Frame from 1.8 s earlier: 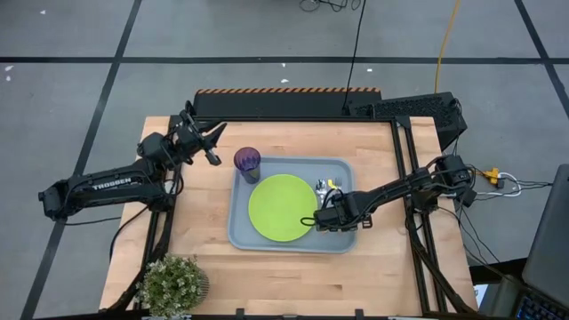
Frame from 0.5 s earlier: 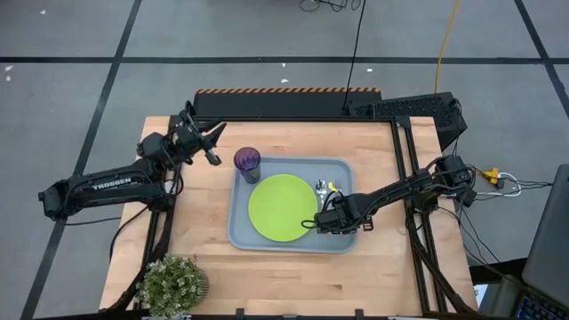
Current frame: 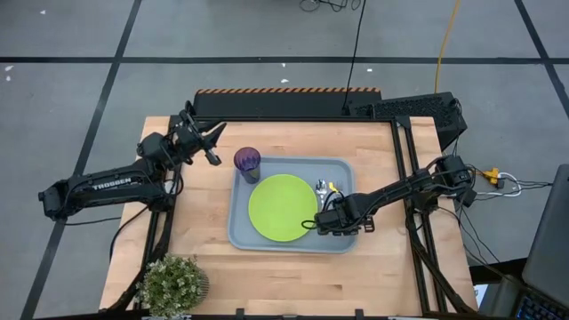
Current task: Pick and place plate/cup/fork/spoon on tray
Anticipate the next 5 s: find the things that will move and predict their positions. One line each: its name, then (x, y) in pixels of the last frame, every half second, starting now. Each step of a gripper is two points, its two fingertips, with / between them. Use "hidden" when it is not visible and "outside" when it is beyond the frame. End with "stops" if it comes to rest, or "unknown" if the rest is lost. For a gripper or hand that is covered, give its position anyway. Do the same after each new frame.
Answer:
robot's right gripper: (339, 232)/(342, 232) (340, 230)/(343, 230) (340, 229)/(343, 228) (338, 232)/(341, 232) (337, 227)/(340, 227) (337, 223)/(340, 223) (336, 226)/(339, 226) (321, 220)/(324, 219) (319, 213)/(327, 213) (319, 222)/(327, 221) (319, 221)/(327, 220)

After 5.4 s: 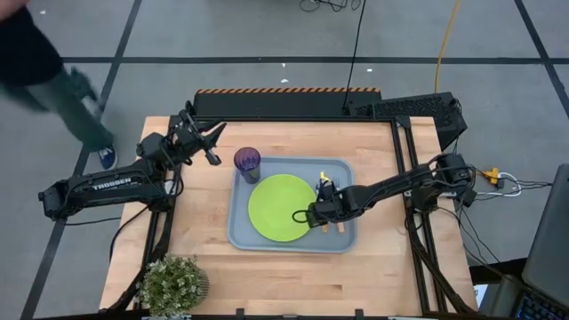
robot's left gripper: (223, 119)/(226, 123) (227, 125)/(229, 130) (229, 153)/(228, 158) (217, 164)/(215, 170) (217, 160)/(216, 165) stops
robot's right gripper: (319, 217)/(327, 215) (313, 220)/(320, 216) (298, 231)/(304, 226) (287, 225)/(289, 217) (286, 224)/(288, 216) (285, 215)/(288, 208) (296, 214)/(300, 208) (292, 217)/(295, 209) (291, 221)/(294, 213) stops

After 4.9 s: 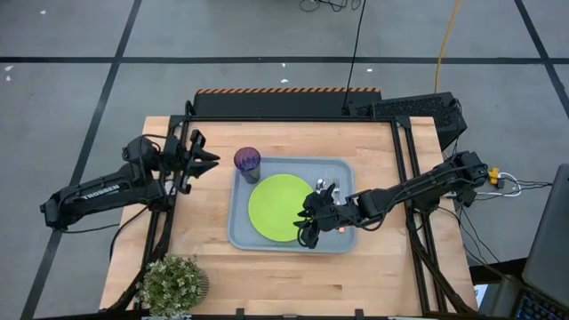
robot's left gripper: (220, 158)/(219, 163) (220, 158)/(218, 163) (220, 152)/(219, 157) (220, 152)/(219, 157) (220, 152)/(219, 157) (220, 152)/(219, 157) (219, 152)/(218, 157) (211, 167)/(209, 172) (206, 165)/(204, 170) (206, 158)/(204, 163) (210, 157)/(209, 163)

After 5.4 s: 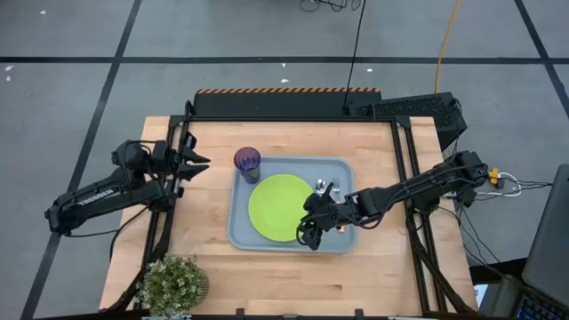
robot's left gripper: (210, 161)/(209, 166) (210, 160)/(208, 165) (208, 159)/(207, 165) (208, 159)/(207, 164) (205, 157)/(204, 163) (205, 148)/(204, 154) (204, 141)/(205, 146) stops
robot's right gripper: (297, 227)/(301, 220) (307, 226)/(311, 219) (307, 227)/(311, 220) (306, 227)/(310, 220) (305, 230)/(309, 223) (306, 231)/(311, 225) (306, 237)/(310, 231) (301, 234)/(305, 226) (303, 232)/(307, 224) (294, 231)/(296, 223) (309, 223)/(311, 215)

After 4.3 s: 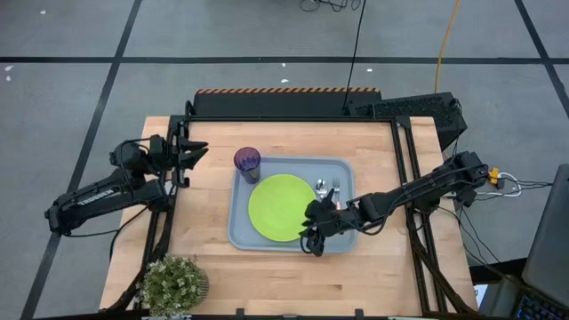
robot's left gripper: (208, 144)/(209, 149) (206, 142)/(206, 148) (208, 141)/(209, 147) (207, 138)/(209, 143) (214, 150)/(213, 155) (218, 156)/(218, 161) stops
robot's right gripper: (300, 233)/(302, 225) (304, 226)/(307, 218) (315, 215)/(316, 206) (317, 211)/(317, 202) (325, 223)/(326, 214) (329, 215)/(330, 206) (326, 210)/(327, 201) (324, 207)/(324, 199) (329, 211)/(329, 203) stops

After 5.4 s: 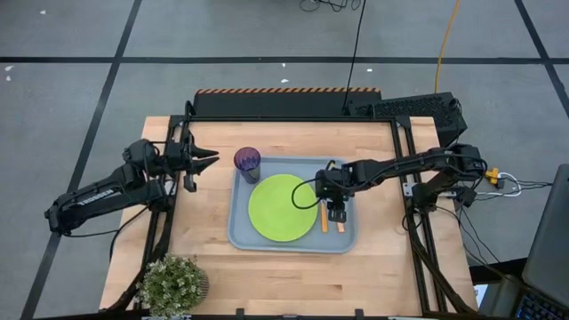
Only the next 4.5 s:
robot's right gripper: (326, 207)/(326, 199) (326, 204)/(327, 199) (329, 199)/(329, 199) (333, 192)/(333, 192) (323, 195)/(323, 195) (325, 197)/(325, 197) (326, 203)/(326, 203) stops

